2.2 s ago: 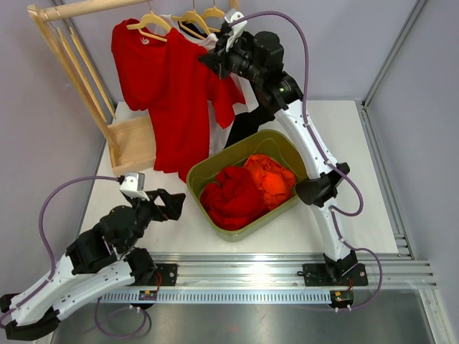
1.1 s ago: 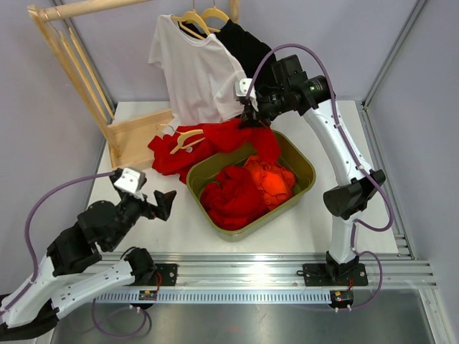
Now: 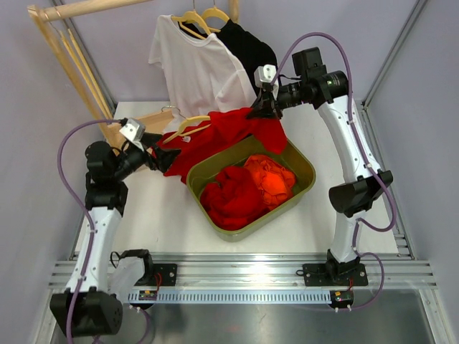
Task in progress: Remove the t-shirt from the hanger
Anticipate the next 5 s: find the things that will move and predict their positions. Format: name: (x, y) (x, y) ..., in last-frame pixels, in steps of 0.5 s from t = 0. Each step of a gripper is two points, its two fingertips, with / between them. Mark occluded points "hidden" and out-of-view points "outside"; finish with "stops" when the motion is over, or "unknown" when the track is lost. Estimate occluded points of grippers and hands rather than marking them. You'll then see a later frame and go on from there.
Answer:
red t-shirt: (218, 138) (220, 138) (219, 139) (216, 141) (211, 143) (203, 145) (189, 149) (179, 158) (176, 167) (176, 170) (176, 171)
yellow hanger: (206, 128) (204, 130) (201, 132) (200, 133) (197, 133) (192, 133) (183, 133) (178, 136) (180, 144) (182, 146) (184, 147)
robot's left gripper: (163, 136)/(181, 149) (172, 136)/(185, 151) (162, 131)/(178, 150) (167, 136)/(179, 150) (172, 144)/(177, 151) (174, 150)/(175, 151) (163, 152)/(163, 152) (162, 158)/(162, 159) (166, 163)/(166, 164) stops
robot's right gripper: (245, 116)/(245, 116) (243, 118)/(243, 118) (243, 120)/(243, 120) (242, 126)/(242, 126) (239, 123)/(239, 123) (236, 119)/(236, 117) (232, 116)/(230, 90) (190, 147)/(180, 118) (187, 145)/(181, 128) (187, 147)/(183, 138) (188, 146)/(188, 146)

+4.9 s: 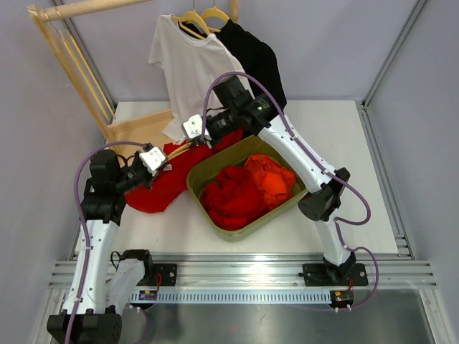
red t-shirt: (176, 172) (181, 166) (181, 164) (181, 165) (181, 165) (184, 162) (188, 159) (191, 157) (192, 162) (188, 166) (188, 167)
yellow hanger: (184, 148) (189, 139) (191, 138) (194, 139) (195, 140) (196, 136) (196, 132) (197, 130) (206, 137) (204, 153) (201, 157)
robot's left gripper: (166, 162)/(166, 163) (144, 139)/(168, 156) (135, 155)/(156, 147) (142, 164)/(158, 152) (147, 156)/(148, 155) (121, 157)/(121, 157) (132, 165)/(132, 165) (125, 172)/(142, 163) (136, 163)/(159, 164) (168, 156)/(186, 172) (176, 157)/(188, 171)
robot's right gripper: (188, 146)/(188, 146) (193, 137)/(193, 137) (197, 134)/(197, 134) (196, 135)/(196, 135) (195, 139)/(195, 139) (202, 138)/(202, 138) (217, 138)/(217, 138) (211, 121)/(211, 121) (212, 130)/(212, 130) (209, 149)/(209, 149) (209, 152)/(209, 152)

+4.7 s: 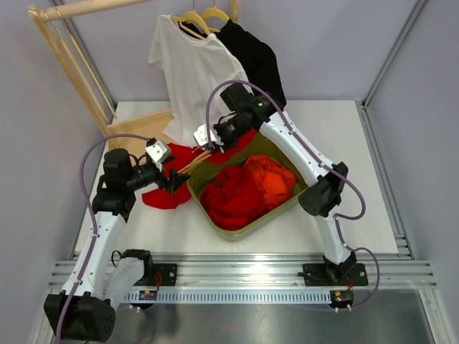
red t-shirt: (188, 167) (188, 167) (188, 167) (188, 165) (184, 165) (183, 165) (183, 166) (183, 166) (191, 158) (190, 159) (184, 167)
yellow hanger: (204, 156) (199, 158) (198, 158) (188, 158) (177, 163) (173, 168) (172, 170) (170, 171) (159, 175) (150, 174) (153, 172)
robot's left gripper: (176, 158)/(190, 175) (176, 159)/(186, 169) (182, 165)/(182, 165) (175, 165)/(175, 165) (169, 171)/(170, 171) (168, 174)/(168, 174) (166, 175)/(166, 175) (165, 176)/(166, 176) (152, 183)/(152, 183) (134, 185)/(134, 186) (141, 183)/(141, 183)
robot's right gripper: (210, 152)/(210, 152) (207, 153)/(207, 153) (204, 149)/(204, 149) (200, 147)/(195, 127) (205, 137)/(208, 118) (186, 146)/(197, 132) (188, 142)/(194, 135) (190, 142)/(190, 142) (219, 95)/(219, 95) (213, 110)/(213, 110) (199, 162)/(199, 148)

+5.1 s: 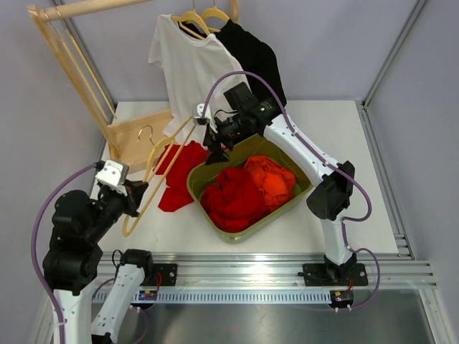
yellow hanger: (157, 172) (174, 173) (182, 174) (187, 170) (193, 131) (184, 84) (153, 58) (160, 44) (159, 45) (160, 49) (162, 57)
robot's left gripper: (147, 182)/(147, 182) (161, 184)/(161, 184) (165, 187)/(165, 188) (165, 182)/(165, 183) (118, 174)/(151, 187) (112, 187)/(145, 195) (122, 185)/(153, 193) (130, 183)/(159, 191) (145, 157)/(168, 156) (161, 118)/(179, 110) (185, 99)/(203, 88)
robot's right gripper: (206, 163)/(203, 146) (231, 154)/(222, 131) (235, 154)/(227, 134) (233, 142)/(233, 142) (246, 133)/(246, 133) (238, 98)/(238, 98) (197, 90)/(197, 90) (191, 79)/(191, 79) (194, 83)/(194, 83) (201, 85)/(201, 85) (207, 100)/(207, 100)

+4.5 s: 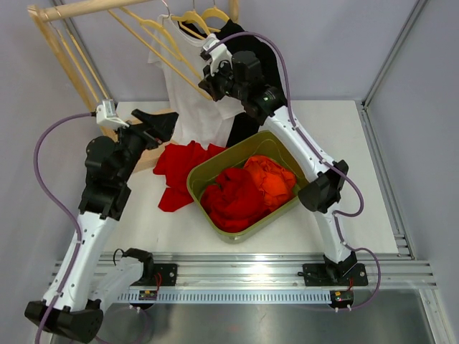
yellow hanger: (160, 48) (162, 56) (164, 64) (165, 69) (165, 67) (164, 66) (159, 64) (147, 63) (138, 53) (136, 50) (126, 54)
robot's left gripper: (159, 121)/(176, 113) (185, 99)/(202, 89) (190, 93)/(204, 83) (201, 90)/(208, 84) (205, 88)/(206, 87) (204, 88)/(205, 87) (197, 86)/(199, 84) (184, 82)/(185, 81) (171, 68)/(172, 66) (166, 60)/(166, 57) (151, 60)/(151, 57)
robot's right gripper: (200, 84)/(200, 84) (206, 99)/(206, 99) (208, 101)/(208, 101) (207, 106)/(207, 106) (207, 105)/(207, 105) (205, 107)/(207, 105) (202, 110)/(210, 101) (213, 117)/(225, 95) (226, 123)/(237, 103) (229, 129)/(240, 108) (231, 132)/(242, 112)

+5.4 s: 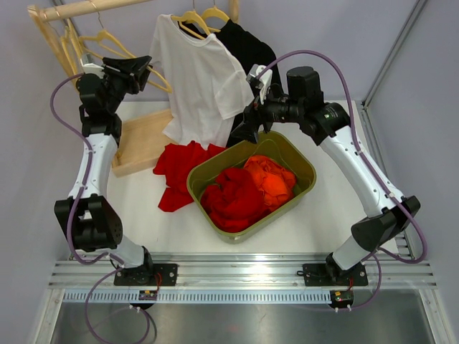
red t-shirt: (182, 170) (182, 170) (182, 170) (182, 170) (182, 170) (182, 170) (184, 168) (184, 168) (172, 166) (163, 170) (189, 129)
robot's left gripper: (149, 64)/(148, 57) (148, 78)/(146, 60) (133, 93)/(139, 71) (114, 96)/(129, 76) (125, 127)/(149, 123) (152, 192)/(169, 177) (178, 191)/(188, 171) (184, 182)/(185, 180) (159, 165)/(159, 165) (150, 152)/(151, 152) (173, 110)/(173, 110)
robot's right gripper: (233, 133)/(243, 113) (238, 131)/(250, 112) (240, 131)/(251, 111) (239, 132)/(251, 112) (250, 165)/(252, 139) (265, 177)/(268, 156) (266, 176)/(272, 156) (270, 174)/(276, 155) (276, 175)/(284, 156) (279, 175)/(287, 157) (282, 172)/(290, 155)

